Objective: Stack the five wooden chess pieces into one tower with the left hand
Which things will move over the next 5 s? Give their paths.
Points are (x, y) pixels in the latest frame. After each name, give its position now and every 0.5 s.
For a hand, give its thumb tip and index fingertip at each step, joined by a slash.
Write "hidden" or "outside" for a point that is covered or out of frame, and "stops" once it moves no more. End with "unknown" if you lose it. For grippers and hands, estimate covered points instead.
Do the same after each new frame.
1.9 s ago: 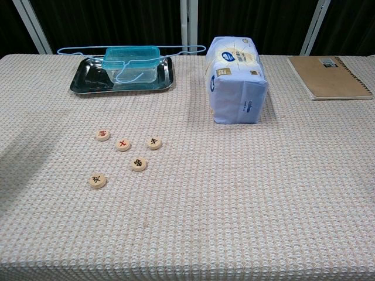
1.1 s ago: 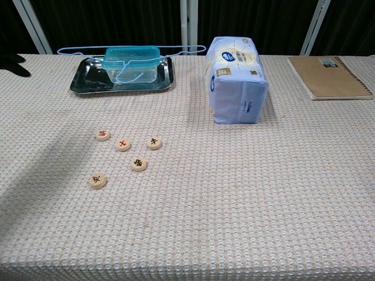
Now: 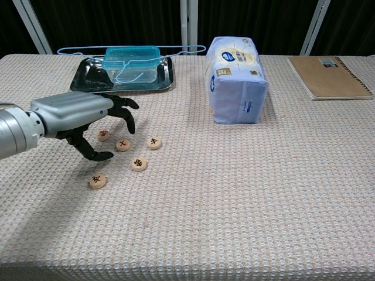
wooden chess piece with red cross-like character: (123, 145) (123, 145) (123, 145) (121, 139) (111, 131) (104, 130) stops
left robot hand: (113, 155)/(132, 133) (121, 155)/(132, 142) (123, 153)/(130, 143) (122, 146)/(128, 136) (112, 138)/(118, 129) (105, 137)/(111, 128) (103, 138)/(110, 130) (102, 138)/(110, 129) (104, 137)/(111, 127) (107, 141)/(114, 132) (106, 143)/(113, 134)

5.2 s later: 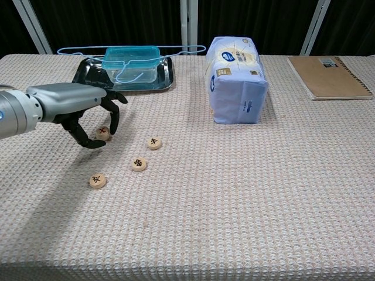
wooden chess piece with black character: (98, 181) (98, 181) (98, 181) (98, 181) (98, 181) (96, 183) (98, 172) (105, 135) (107, 125) (104, 128) (102, 129)
left robot hand: (105, 143)/(112, 134) (110, 146)/(118, 136) (74, 179)/(87, 164) (84, 190)/(105, 168) (90, 192)/(106, 174) (94, 191)/(104, 179) (97, 180)/(107, 167) (105, 142)/(113, 131) (107, 131)/(114, 121) (104, 134)/(110, 125) (102, 134)/(108, 125)

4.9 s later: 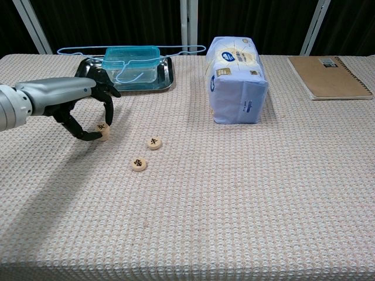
wooden chess piece with dense black character: (139, 164) (139, 164) (139, 164) (139, 164) (139, 164) (139, 164) (139, 164) (137, 166) (136, 164) (124, 143) (105, 118)
left robot hand: (102, 134)/(108, 125) (101, 134)/(108, 125) (103, 135)/(109, 126) (102, 135)/(110, 125) (105, 135)/(116, 122) (123, 165)/(137, 150) (131, 172)/(144, 157) (133, 173)/(143, 161) (133, 170)/(141, 159) (122, 149)/(130, 137) (103, 124)/(110, 113)

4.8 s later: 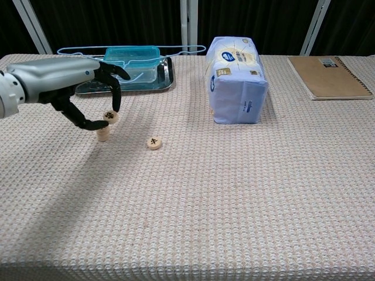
wooden chess piece with dense black character: (111, 117) (97, 120) (101, 124) (101, 125) (101, 125) hidden hidden hidden hidden hidden (101, 125)
wooden chess piece with black character: (154, 143) (154, 143) (154, 143) (154, 143) (154, 143) (154, 143) (154, 143) (154, 144) (152, 145) (150, 144) (125, 123)
left robot hand: (108, 123)/(116, 112) (95, 125)/(101, 115) (98, 129)/(105, 119) (99, 127)/(110, 114) (114, 132)/(130, 115) (141, 143)/(156, 126) (147, 150)/(159, 135) (148, 152)/(158, 139) (149, 152)/(156, 140) (147, 150)/(153, 139) (122, 129)/(128, 118)

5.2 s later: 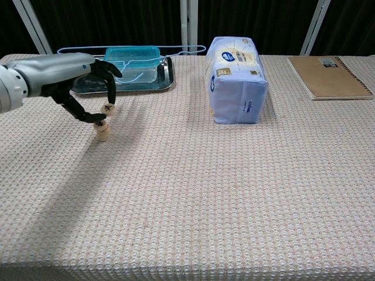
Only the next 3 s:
wooden chess piece with black character: (108, 110) (103, 118) (100, 121) stops
left robot hand: (106, 116)/(111, 105) (101, 124)/(106, 113) (98, 127)/(103, 116) (98, 128)/(103, 117) (98, 125)/(108, 112) (72, 109)/(91, 83) outside

